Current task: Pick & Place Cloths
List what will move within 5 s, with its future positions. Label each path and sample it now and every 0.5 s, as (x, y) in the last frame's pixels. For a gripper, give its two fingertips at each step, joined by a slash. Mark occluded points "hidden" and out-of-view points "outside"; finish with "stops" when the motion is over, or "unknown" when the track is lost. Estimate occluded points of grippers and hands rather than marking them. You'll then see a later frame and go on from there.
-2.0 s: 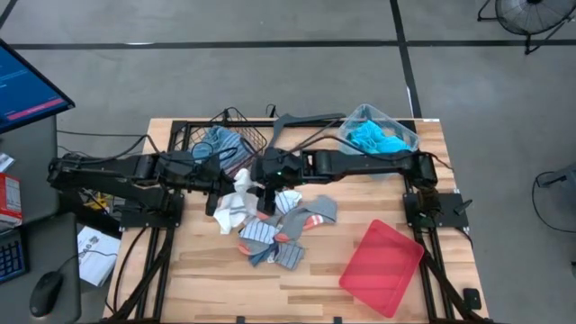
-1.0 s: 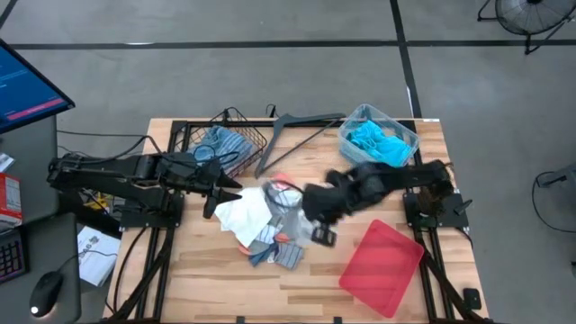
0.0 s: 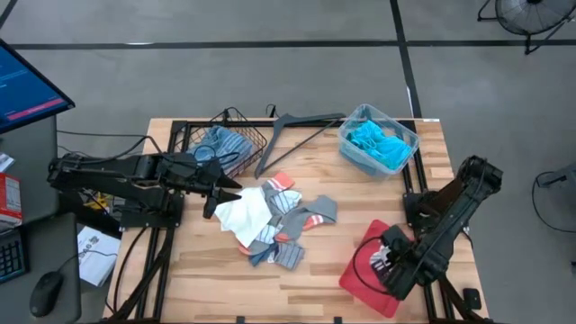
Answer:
white cloth: (244, 214) (244, 214) (244, 215) (243, 217) (242, 218) (248, 213) (251, 214) (254, 214) (261, 210) (281, 187) (315, 168)
robot's left gripper: (242, 187)/(242, 196) (247, 204)/(244, 220) (249, 194)/(252, 211) (245, 201)/(248, 211) (248, 211)/(248, 211) (242, 204)/(242, 204) (249, 199)/(249, 199) (254, 199)/(254, 199) (252, 208)/(252, 208) (252, 200)/(252, 204) (252, 196)/(252, 205)
robot's right gripper: (396, 258)/(397, 257) (383, 268)/(397, 258) (378, 272)/(396, 259) (376, 273)/(393, 260) (370, 278)/(386, 265) (315, 239)/(325, 223) (270, 202)/(279, 182) (260, 199)/(269, 180) (253, 203)/(257, 190) (271, 176)/(271, 176) (358, 121)/(358, 121)

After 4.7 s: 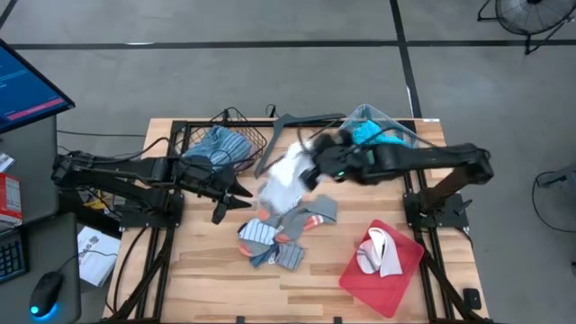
white cloth: (290, 177) (333, 162) (375, 146) stops
robot's right gripper: (305, 149)/(305, 149) (379, 110)/(379, 110) (390, 110)/(390, 110) (373, 130)/(373, 130) (374, 143)/(375, 143) (368, 151)/(372, 152) (364, 129)/(378, 130) (351, 151)/(360, 138) (352, 152)/(359, 141) (363, 142)/(363, 142) (375, 138)/(375, 138)

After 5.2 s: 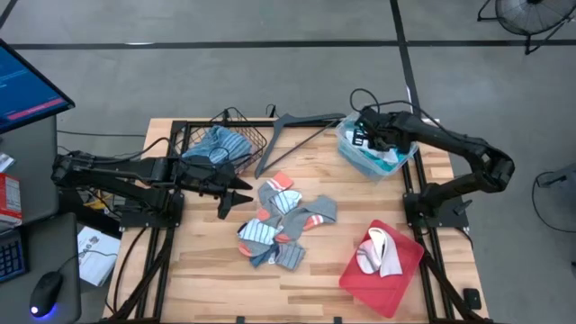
light blue striped sock: (258, 232) (258, 232) (258, 232) (258, 232) (260, 231) (262, 230) (265, 227) (268, 222) (271, 218) (289, 213) (351, 236)
robot's left gripper: (252, 189)/(254, 199) (252, 188)/(254, 198) (252, 191)/(253, 202) (256, 219)/(253, 235) (260, 228)/(257, 243) (258, 235)/(258, 236) (257, 224)/(257, 224) (258, 223)/(258, 223) (264, 224)/(264, 224) (267, 216)/(266, 219) (262, 223)/(261, 233)
robot's right gripper: (375, 143)/(375, 143) (381, 149)/(381, 149) (376, 139)/(384, 140) (360, 115)/(376, 112) (344, 133)/(359, 127) (338, 175)/(351, 166) (320, 224)/(328, 209) (274, 225)/(279, 208) (256, 229)/(259, 212) (273, 218)/(273, 217) (361, 242)/(361, 241)

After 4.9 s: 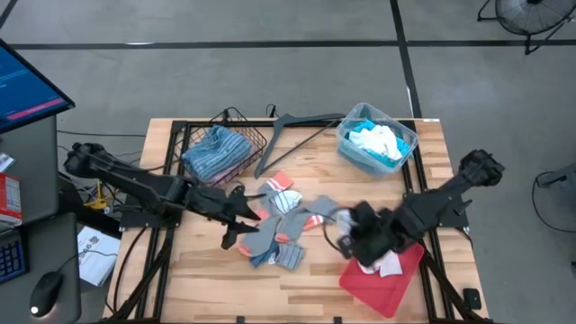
light blue striped sock: (346, 224) (373, 282) stops
grey sock with coral cuff: (266, 214) (266, 214) (266, 214) (266, 214) (266, 214) (266, 215) (261, 216) (258, 218) (262, 214) (264, 207) (266, 200)
robot's left gripper: (261, 221)/(260, 230) (263, 228)/(263, 239) (249, 223)/(250, 237) (238, 232)/(240, 246) (244, 231)/(246, 245) (244, 243)/(244, 245) (244, 240)/(244, 240) (250, 228)/(250, 228) (257, 206)/(257, 206) (256, 199)/(256, 199) (258, 187)/(258, 187)
robot's right gripper: (347, 231)/(347, 231) (381, 281)/(383, 280) (370, 292)/(387, 282) (370, 291)/(387, 282) (370, 292)/(387, 282) (369, 291)/(387, 281) (341, 282)/(354, 268) (280, 232)/(288, 210) (268, 218)/(275, 197) (267, 202)/(274, 183) (268, 185)/(268, 184)

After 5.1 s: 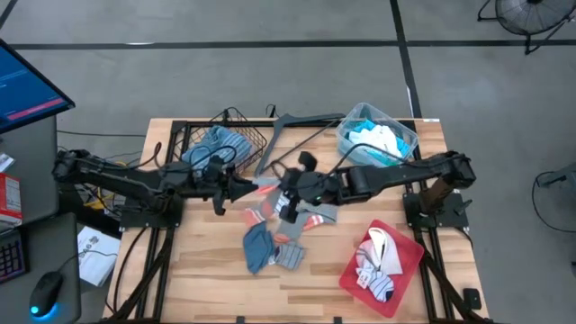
grey sock with coral cuff: (266, 199) (329, 234) (363, 259) (364, 263) (364, 264) (364, 265) (364, 265) (364, 265) (365, 265) (365, 265) (376, 266)
robot's right gripper: (273, 182)/(274, 181) (339, 206)/(339, 206) (402, 255)/(402, 255) (408, 260)/(408, 260) (379, 277)/(381, 276) (368, 285)/(382, 269) (344, 256)/(354, 236) (339, 252)/(347, 232) (341, 261)/(346, 245) (338, 257)/(339, 256) (363, 259)/(363, 258)

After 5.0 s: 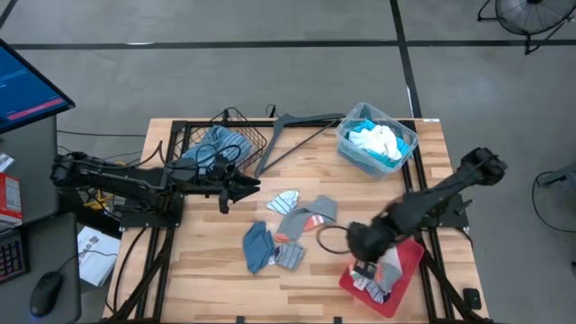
light blue striped sock: (284, 202) (284, 202) (284, 202) (284, 202) (284, 202) (284, 202) (284, 200) (284, 196) (284, 193) (284, 190) (285, 188)
robot's left gripper: (260, 183)/(260, 188) (260, 183)/(260, 188) (260, 183)/(260, 188) (262, 198)/(260, 212) (273, 200)/(273, 214) (281, 192)/(283, 206) (279, 200)/(281, 211) (279, 204)/(279, 204) (278, 198)/(278, 198) (278, 196)/(278, 196) (279, 190)/(279, 190)
robot's right gripper: (363, 259)/(363, 258) (395, 263)/(395, 263) (388, 268)/(390, 266) (381, 274)/(392, 261) (379, 271)/(391, 257) (375, 273)/(387, 260) (374, 274)/(386, 261) (355, 268)/(365, 254) (306, 221)/(314, 206) (292, 193)/(299, 180) (289, 188)/(297, 176)

